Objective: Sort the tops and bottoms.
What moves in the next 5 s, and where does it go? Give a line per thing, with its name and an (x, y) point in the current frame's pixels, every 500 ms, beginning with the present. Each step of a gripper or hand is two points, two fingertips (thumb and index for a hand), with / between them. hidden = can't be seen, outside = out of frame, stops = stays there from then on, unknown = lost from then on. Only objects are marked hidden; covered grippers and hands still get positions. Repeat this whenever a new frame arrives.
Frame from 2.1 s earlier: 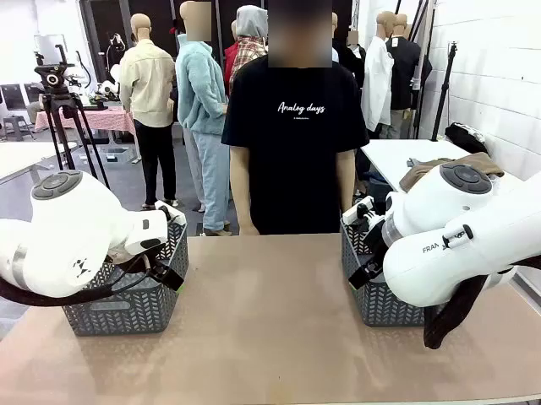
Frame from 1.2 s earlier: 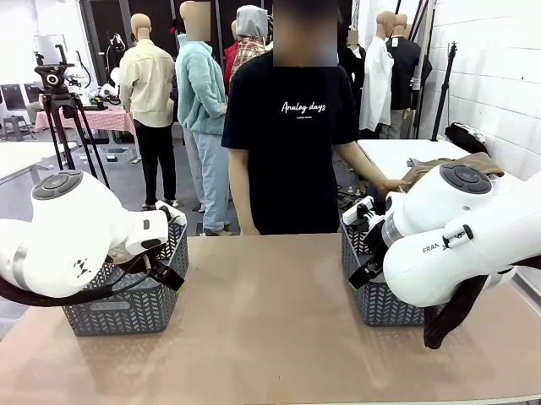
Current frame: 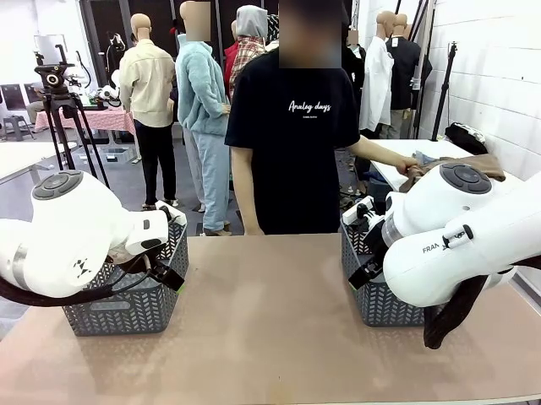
translucent white plastic basket: (452, 176) (415, 152) (321, 168) (255, 176) (254, 189) (269, 264) (266, 260) (239, 234) (279, 188) (373, 137) (444, 166)
light blue jeans: (445, 168) (414, 148) (326, 166) (265, 178) (272, 193) (278, 279) stops
brown garment: (452, 171) (414, 138) (302, 159) (264, 170) (269, 190) (289, 257) (294, 257) (292, 261) stops
hand on the left: (263, 244)/(257, 255) (314, 189)/(319, 203) (274, 155)/(285, 174) (223, 139)/(221, 158) (236, 150)/(233, 164) (272, 206)/(266, 219) (267, 207)/(260, 217) (238, 172)/(225, 185) (259, 141)/(251, 159) (322, 128)/(327, 148) (333, 153)/(339, 159)
hand on the right: (420, 162)/(413, 175) (404, 139)/(402, 150) (353, 146)/(357, 161) (300, 135)/(307, 148) (286, 157)/(280, 170) (304, 237)/(305, 252) (309, 231)/(316, 241) (293, 216)/(303, 239) (334, 188)/(340, 209) (403, 149)/(397, 160) (421, 158)/(423, 173)
robot's left gripper: (179, 289)/(152, 272) (179, 289)/(152, 272) (178, 274)/(151, 257) (169, 250)/(142, 237) (137, 235)/(110, 224) stops
robot's right gripper: (380, 267)/(354, 286) (380, 267)/(354, 286) (380, 255)/(353, 274) (394, 219)/(364, 232) (415, 204)/(385, 212) (417, 210)/(387, 219) stops

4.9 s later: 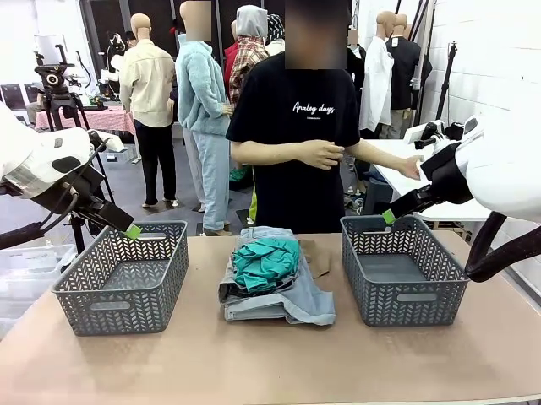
hand on the left: (337, 146)/(343, 150) (318, 183)/(323, 195) (278, 219)/(276, 231) (256, 234)/(249, 244) (256, 235)/(249, 245) (255, 235)/(249, 246) (254, 235)/(248, 246) (252, 235)/(247, 246) (248, 234)/(243, 244) (242, 232)/(239, 241) outside
hand on the right: (423, 158)/(427, 171) (414, 161)/(405, 179) (373, 208)/(380, 214) (357, 228)/(363, 235) (351, 227)/(356, 237) (347, 227)/(351, 238) (350, 227)/(357, 237) (354, 228)/(362, 235) (347, 229)/(354, 237) (338, 230)/(342, 240) outside
robot's left gripper: (135, 234)/(107, 224) (135, 234)/(107, 224) (135, 235)/(107, 224) (135, 235)/(107, 224) (135, 235)/(107, 224) (135, 235)/(107, 224) (135, 235)/(107, 224) (135, 235)/(107, 224) (135, 235)/(107, 224) (135, 235)/(107, 224) (165, 234)/(138, 223)

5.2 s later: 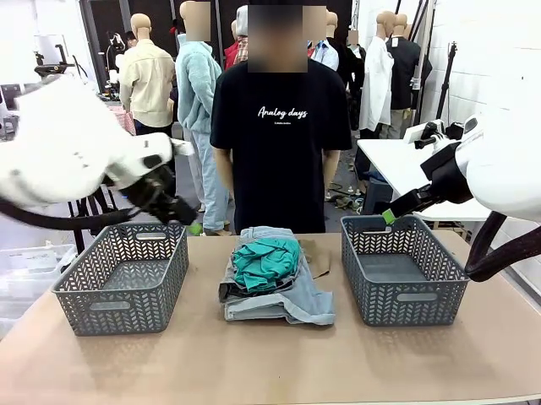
teal shirt: (266, 265) (266, 265) (266, 265) (266, 265) (266, 265) (267, 265) (266, 260) (264, 245) (262, 231) (260, 217) (258, 207)
robot's left gripper: (199, 230)/(173, 222) (227, 236)/(203, 230) (257, 245)/(233, 236) (274, 259)/(249, 247) (276, 264)/(251, 252) (271, 263)/(257, 257) (266, 261)/(263, 260) (262, 222)/(259, 221) (258, 201)/(255, 200) (258, 192)/(255, 191) (253, 166)/(249, 165)

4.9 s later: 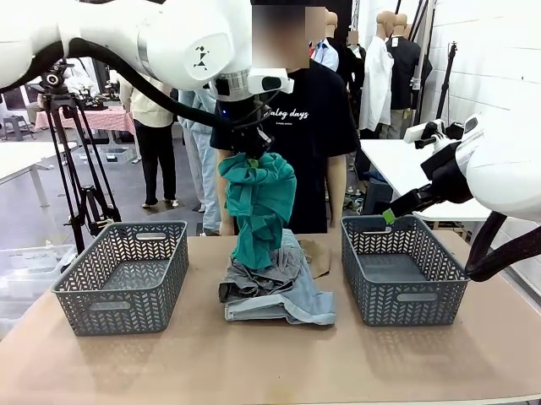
teal shirt: (258, 207) (258, 208) (258, 209) (258, 209) (258, 209) (258, 209) (258, 209) (244, 199) (211, 173) (163, 170) (115, 195)
hand on the left: (234, 240)/(228, 251) (242, 240)/(237, 250) (241, 239)/(234, 249) (187, 217)/(184, 227) (126, 178)/(133, 192) (128, 179)/(138, 197) (130, 192)/(141, 211) (129, 191)/(140, 209) (128, 184)/(138, 203) (127, 178)/(137, 196) (160, 194)/(167, 208)
hand on the right: (330, 234)/(335, 245) (342, 232)/(346, 243) (351, 230)/(357, 240) (356, 229)/(362, 237) (358, 229)/(364, 235) stops
robot's left gripper: (253, 168)/(250, 166) (255, 171)/(251, 170) (255, 171)/(252, 170) (255, 171)/(252, 170) (255, 171)/(252, 170) (255, 171)/(252, 170) (255, 171)/(252, 170) (255, 170)/(252, 169) (226, 125)/(222, 124) (148, 125)/(143, 124) (97, 153)/(93, 152)

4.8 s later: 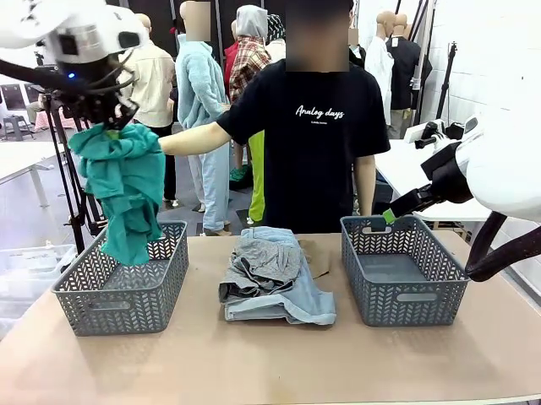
teal shirt: (123, 189) (104, 204) (104, 224) (105, 244) (119, 260) (127, 268) (129, 270) (130, 272) (132, 275) stops
hand on the left: (128, 175)/(138, 192) (209, 222)/(211, 230) (231, 228)/(230, 238) (253, 235)/(249, 245) (258, 236)/(253, 246) (257, 236)/(252, 246) (256, 236)/(251, 246) (255, 237)/(250, 247) (252, 238)/(247, 248) (247, 239)/(241, 249) (239, 241)/(234, 251)
hand on the right: (361, 228)/(367, 235) (361, 228)/(367, 235) (359, 228)/(365, 235) (356, 229)/(363, 236) (356, 229)/(363, 236) (355, 229)/(361, 237) (354, 229)/(360, 238) (352, 229)/(358, 239) (349, 231)/(355, 241) (343, 234)/(348, 244) (333, 238)/(339, 248)
robot's left gripper: (113, 140)/(109, 139) (99, 156)/(94, 155) (105, 158)/(100, 157) (94, 206)/(90, 206) (114, 241)/(111, 241) (127, 249)/(124, 249) (124, 248)/(121, 248) (131, 251)/(122, 250) (139, 249)/(115, 247) stops

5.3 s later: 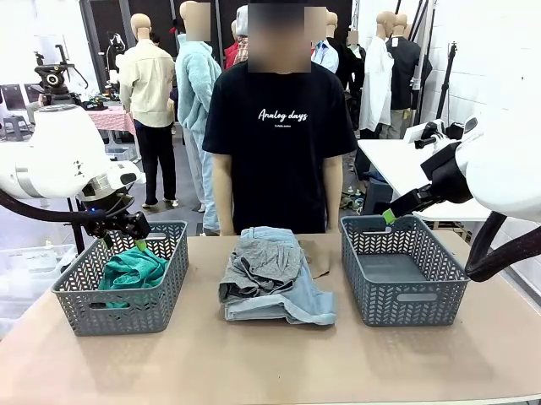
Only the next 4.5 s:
robot's left gripper: (141, 248)/(112, 246) (141, 248)/(112, 246) (148, 243)/(119, 240) (195, 220)/(170, 208) (197, 217)/(176, 204) stops
robot's right gripper: (418, 208)/(387, 218) (418, 208)/(387, 218) (418, 208)/(387, 218) (418, 208)/(387, 218) (418, 208)/(387, 218) (407, 206)/(378, 216) (324, 207)/(299, 220) (305, 228)/(282, 240) (297, 235)/(274, 248) (286, 252)/(264, 266)

